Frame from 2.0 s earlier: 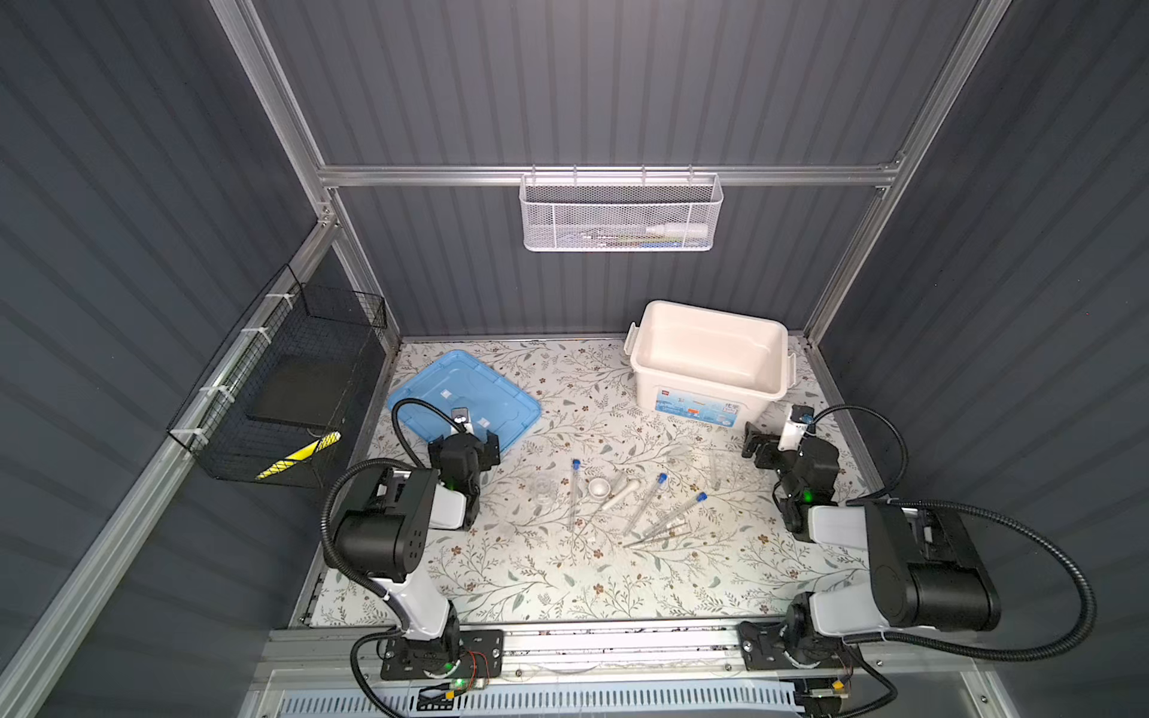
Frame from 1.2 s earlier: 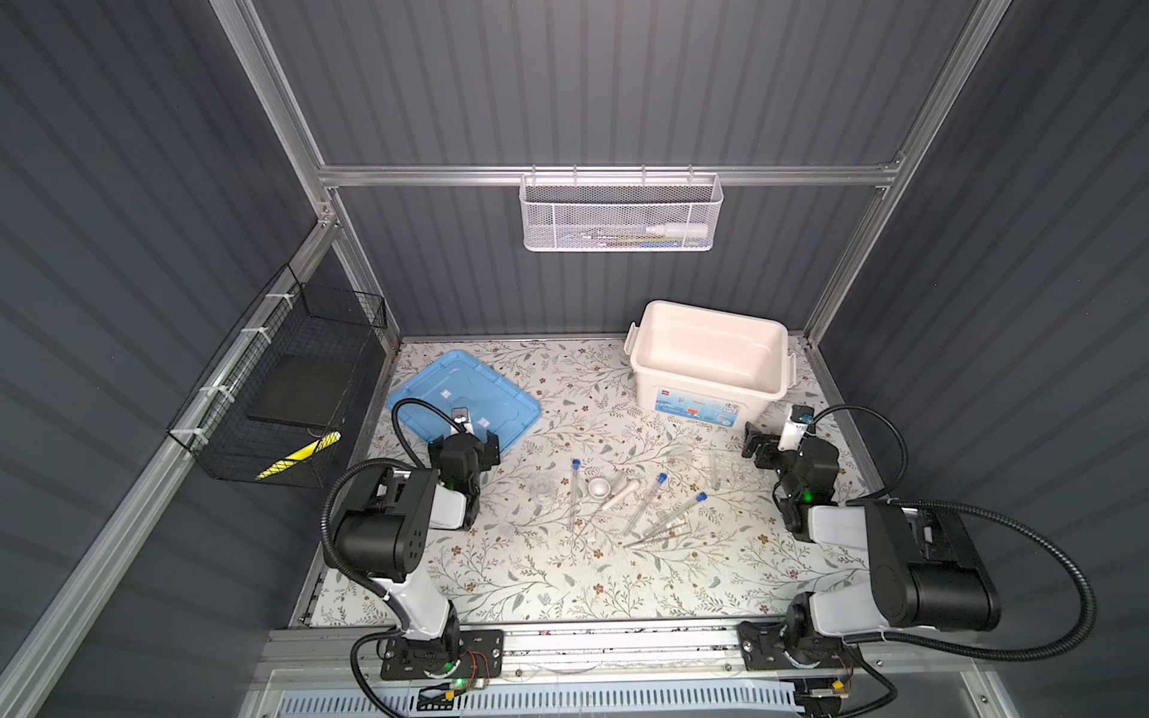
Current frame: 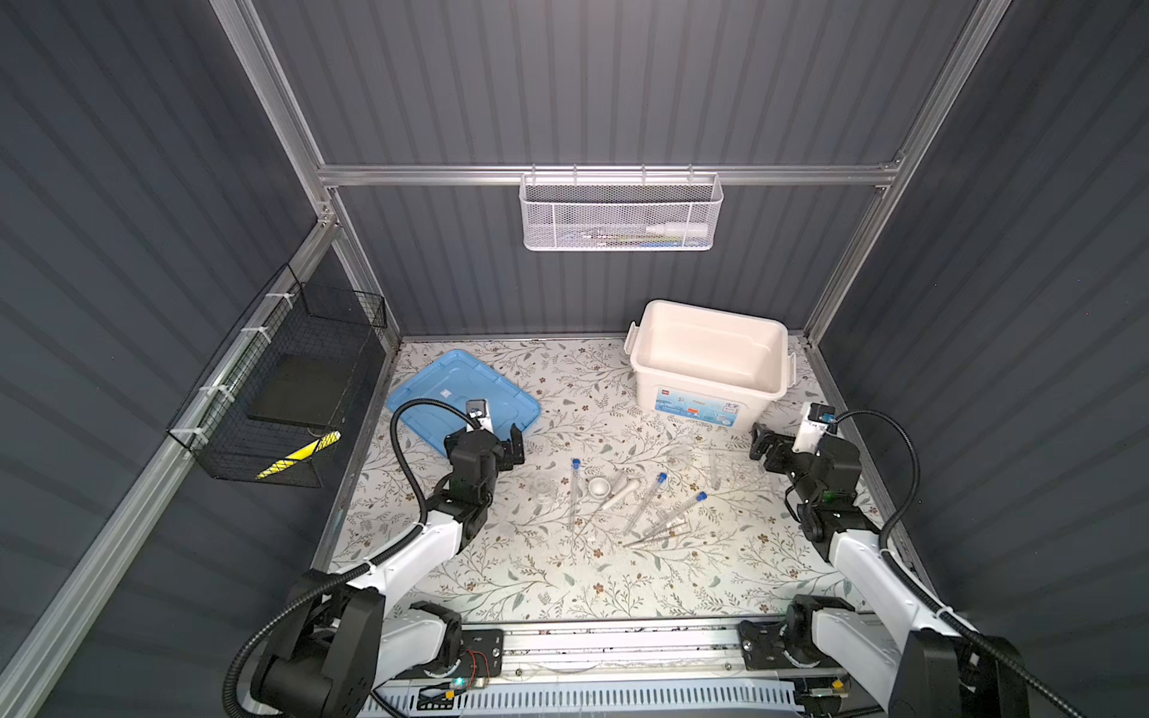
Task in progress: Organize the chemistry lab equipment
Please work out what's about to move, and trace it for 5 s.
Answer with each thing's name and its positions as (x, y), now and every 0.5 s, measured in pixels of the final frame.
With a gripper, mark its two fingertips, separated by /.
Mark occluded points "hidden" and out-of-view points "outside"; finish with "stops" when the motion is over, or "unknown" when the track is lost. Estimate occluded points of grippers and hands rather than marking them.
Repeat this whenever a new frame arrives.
left gripper: (465, 431)/(515, 425) (498, 429)/(546, 428) (528, 437)/(573, 440) (546, 456)/(589, 462) (555, 479)/(597, 484) (557, 485)/(595, 489) (559, 488)/(594, 492) (561, 489)/(591, 492) (564, 490)/(587, 492) (570, 490)/(581, 492) (573, 483)/(581, 485)
right gripper: (756, 424)/(797, 431) (737, 427)/(776, 433) (728, 429)/(764, 437) stops

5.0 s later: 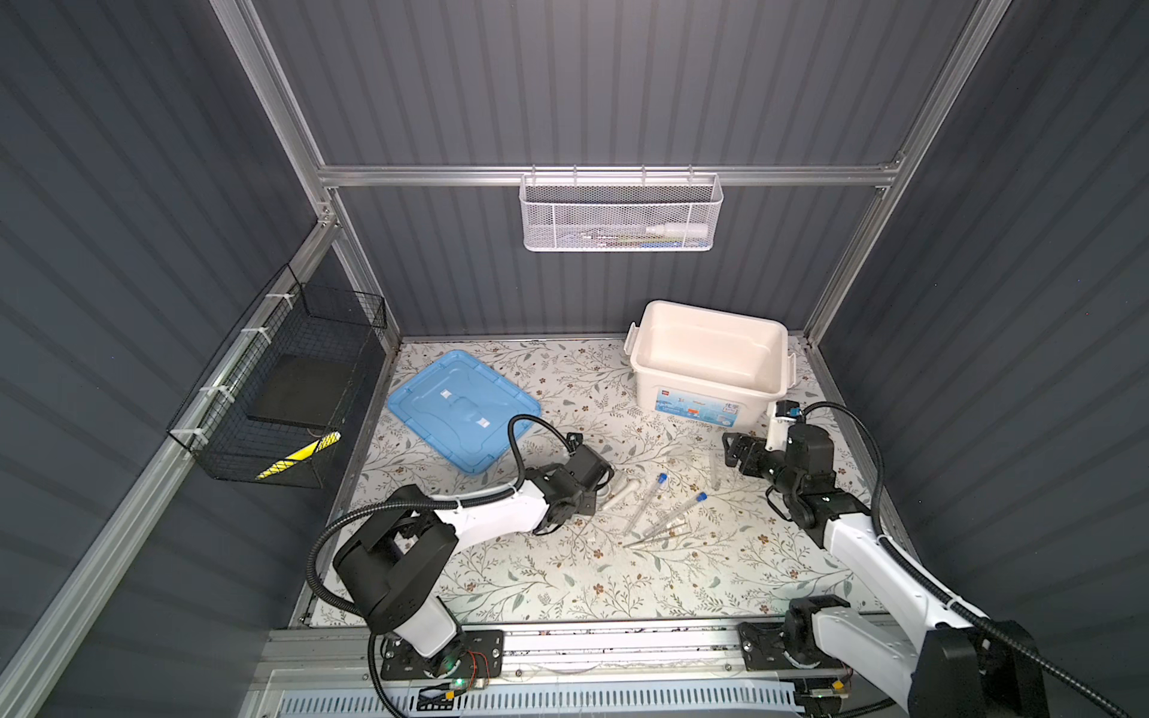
blue-capped test tube: hidden hidden hidden (646, 454) (654, 458) (658, 460) (659, 460) (663, 456) (685, 448) (717, 443) (722, 439)
left gripper: (573, 483)/(582, 485) (582, 468)/(591, 470) (608, 456)/(617, 460) (633, 457)/(640, 462) (646, 463)/(653, 468) (649, 465)/(657, 470) (648, 464)/(659, 471) (643, 460)/(664, 473) (638, 454)/(667, 473) stops
right gripper: (724, 434)/(756, 440) (713, 434)/(740, 442) (696, 432)/(715, 443) (679, 428)/(693, 442) (670, 429)/(682, 443) (669, 430)/(679, 441) (671, 431)/(677, 438) (676, 428)/(683, 435) (699, 422)/(707, 428) (729, 418)/(738, 422) (729, 420)/(738, 422)

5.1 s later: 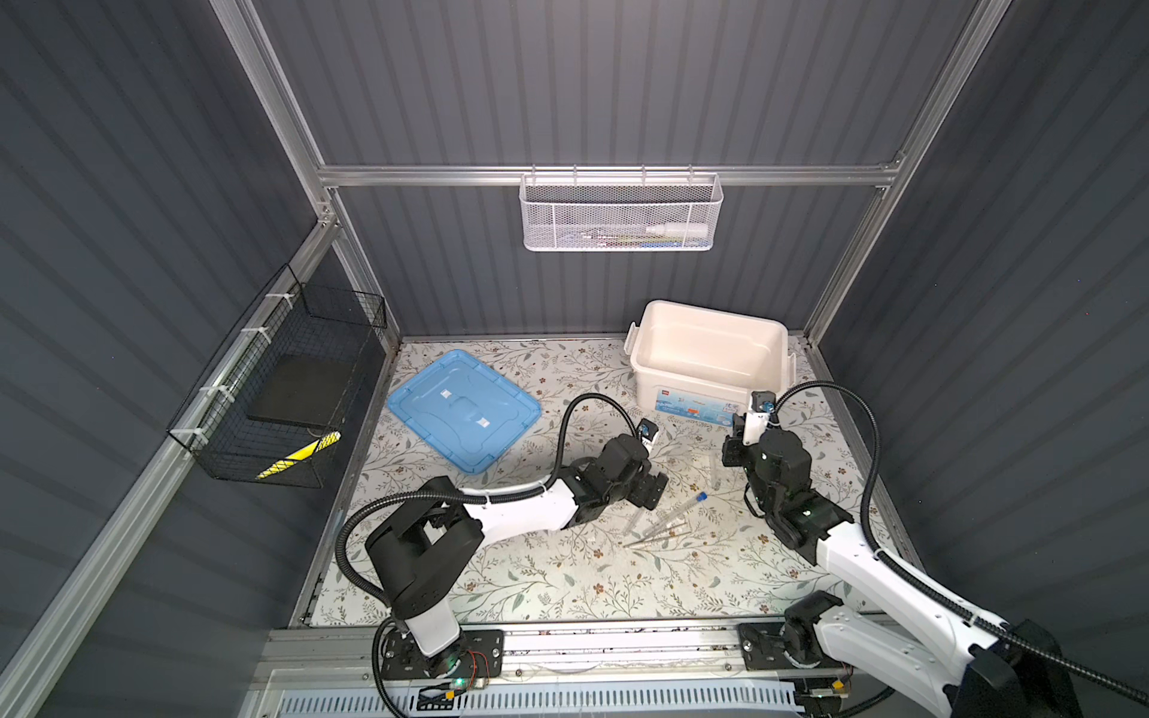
left gripper: (636, 456)/(668, 477) (636, 456)/(668, 477) (636, 456)/(668, 477) (636, 456)/(668, 477) (636, 456)/(668, 477) (636, 458)/(666, 480) (636, 458)/(666, 481) (636, 460)/(665, 482) (637, 470)/(662, 489) (637, 482)/(659, 498) (637, 492)/(655, 504)
right gripper: (729, 420)/(738, 422) (727, 420)/(736, 422) (727, 420)/(736, 422) (727, 422)/(736, 424) (725, 422)/(734, 424) (725, 428)/(737, 429) (723, 429)/(741, 431) (720, 427)/(748, 430) (722, 423)/(756, 428) (727, 420)/(761, 426) (731, 416)/(765, 424)

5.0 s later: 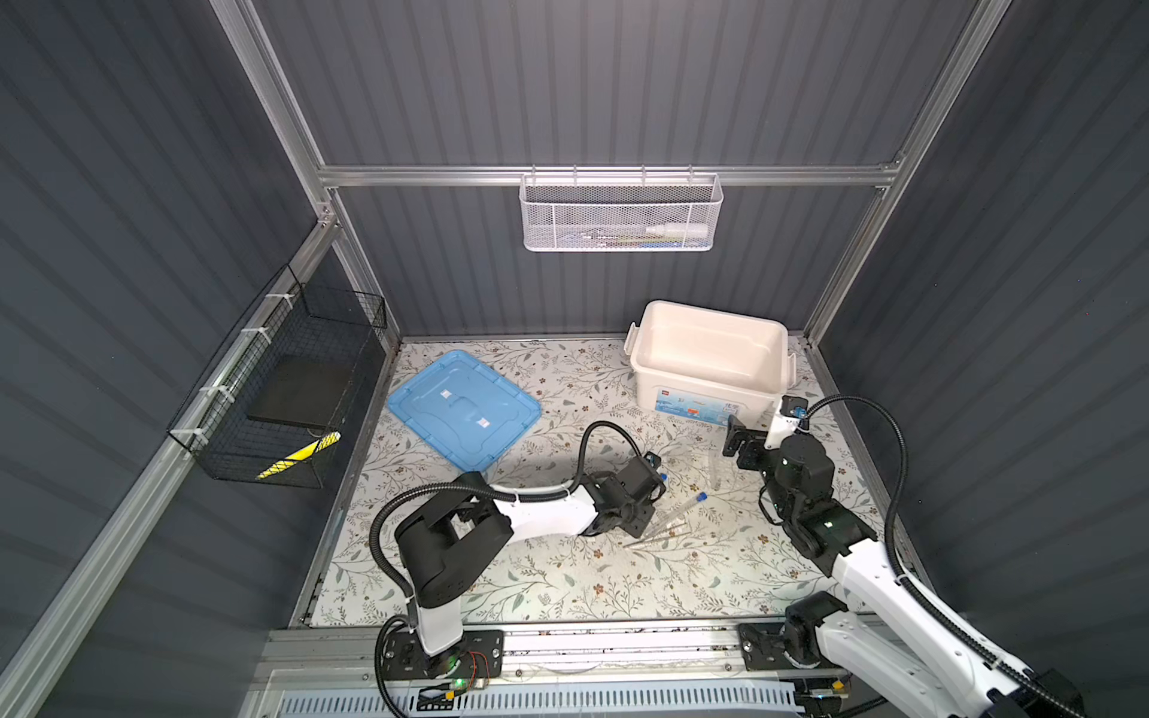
blue-capped test tube: (646, 503) hidden hidden hidden (666, 485) (681, 482) (686, 481) (688, 481) (697, 479) (718, 474) (759, 456)
left gripper: (637, 492)/(655, 504) (642, 491)/(656, 501) (646, 491)/(657, 498) (652, 489)/(659, 494) (662, 483)/(669, 489) (673, 483)/(680, 490) (677, 484)/(685, 491) (677, 483)/(687, 494) (673, 480)/(688, 496) (666, 476)/(691, 499) (663, 477)/(688, 501)
right gripper: (731, 416)/(765, 424) (734, 418)/(767, 427) (738, 420)/(769, 430) (740, 426)/(766, 437) (728, 443)/(745, 457) (712, 448)/(725, 464) (707, 451)/(717, 465) (706, 454)/(715, 464) (714, 454)/(721, 461) (734, 447)/(741, 454) (772, 433)/(779, 438)

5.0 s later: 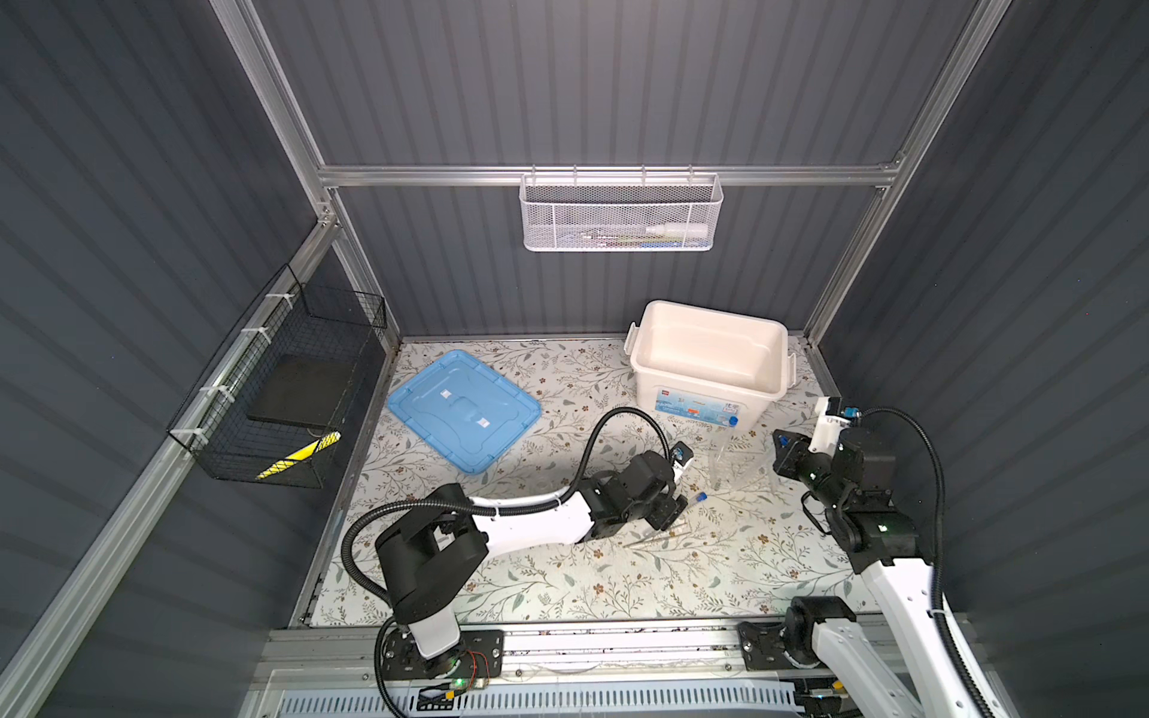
left gripper: (663, 477)/(688, 501) (663, 485)/(686, 508) (663, 485)/(686, 508) (663, 486)/(686, 509) (663, 486)/(686, 510) (663, 486)/(686, 510) (663, 488)/(686, 510) (666, 490)/(687, 511) (669, 498)/(685, 513) stops
right gripper: (772, 433)/(779, 438) (768, 421)/(777, 424) (758, 415)/(767, 416) (755, 414)/(764, 415) (753, 415)/(762, 416) (749, 419)/(759, 421) (744, 421)/(762, 423) (746, 416)/(772, 421) (757, 419)/(781, 428) (758, 429)/(777, 440) (752, 440)/(767, 454)

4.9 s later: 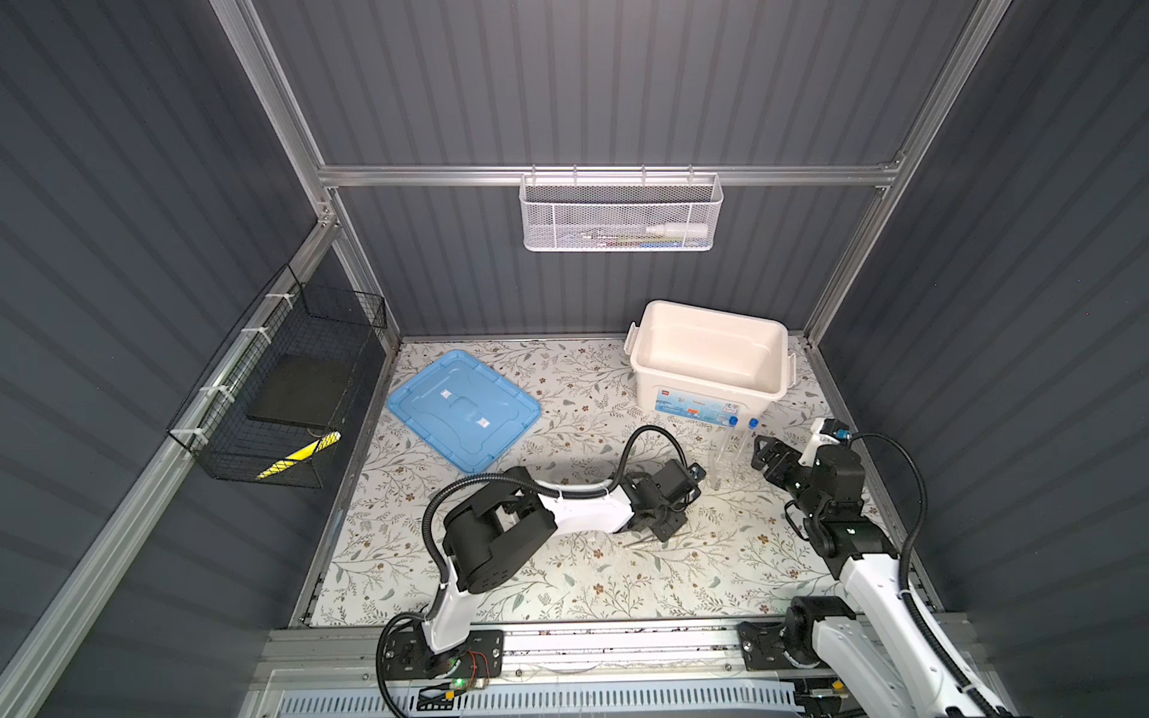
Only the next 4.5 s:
blue-capped test tube: hidden hidden (685, 502) (697, 498) (700, 495) (700, 495) (732, 482) (765, 468) (772, 456) (772, 444)
left gripper: (671, 506)/(679, 513) (671, 504)/(679, 512) (681, 499)/(688, 506) (690, 497)/(697, 504) stops
right gripper: (754, 436)/(770, 451) (743, 456)/(756, 470) (731, 464)/(741, 480) (724, 467)/(734, 482) (724, 471)/(730, 479) (724, 472)/(729, 479) (752, 458)/(758, 464) (782, 443)/(789, 448) (787, 431)/(795, 436) (785, 420)/(794, 424)

